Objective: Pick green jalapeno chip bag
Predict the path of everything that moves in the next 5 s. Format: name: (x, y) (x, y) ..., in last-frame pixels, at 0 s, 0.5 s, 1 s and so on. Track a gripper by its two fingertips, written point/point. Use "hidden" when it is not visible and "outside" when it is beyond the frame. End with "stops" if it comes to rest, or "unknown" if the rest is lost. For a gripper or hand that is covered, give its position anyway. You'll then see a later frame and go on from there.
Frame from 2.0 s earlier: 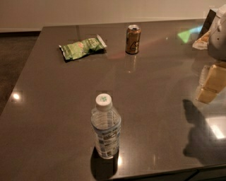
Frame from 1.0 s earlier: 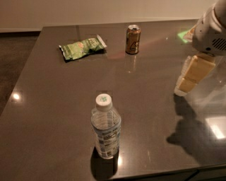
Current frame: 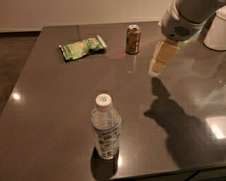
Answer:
robot gripper: (153, 74)/(159, 24) (142, 70)/(147, 23) (130, 67)/(135, 24) (129, 65)/(133, 23) (125, 61)/(129, 22) (118, 58)/(123, 23) (110, 57)/(114, 25) (103, 60)/(106, 31) (96, 62)/(100, 35) (90, 62)/(95, 36) (86, 60)/(92, 36)

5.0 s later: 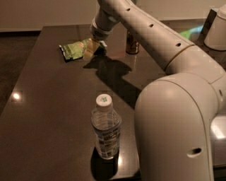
green jalapeno chip bag: (82, 48) (82, 48) (82, 48) (82, 48) (82, 48) (82, 48) (82, 47) (81, 46) (79, 47) (77, 47) (71, 45)
robot gripper: (86, 60)/(92, 36) (84, 60)/(92, 36) (82, 61)/(92, 38) (80, 61)/(90, 39) (79, 60)/(90, 39) (81, 58)/(89, 40) (84, 55)/(89, 41) (87, 49)/(90, 42) (88, 46)/(90, 42) (85, 43)/(88, 39) (78, 39)/(81, 35)

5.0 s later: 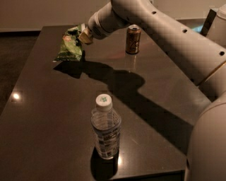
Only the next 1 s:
green jalapeno chip bag: (71, 45) (65, 38) (62, 31)
robot gripper: (78, 39)/(81, 35) (72, 30)/(75, 26) (69, 22)/(72, 18)

